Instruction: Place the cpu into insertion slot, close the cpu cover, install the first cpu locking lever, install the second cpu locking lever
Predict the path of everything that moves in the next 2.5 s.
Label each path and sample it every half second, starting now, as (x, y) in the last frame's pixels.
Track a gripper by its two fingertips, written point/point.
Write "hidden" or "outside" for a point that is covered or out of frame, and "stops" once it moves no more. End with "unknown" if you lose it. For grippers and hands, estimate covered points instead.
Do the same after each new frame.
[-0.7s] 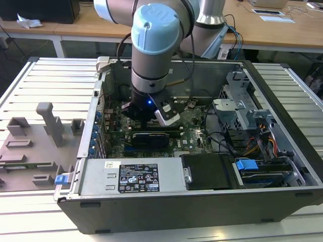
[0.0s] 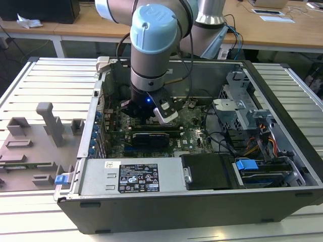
gripper: (144, 123)/(143, 123) (144, 120)/(144, 120) (150, 120)/(150, 120) (157, 121)/(157, 121) (157, 118)/(157, 118) (158, 109)/(157, 109)

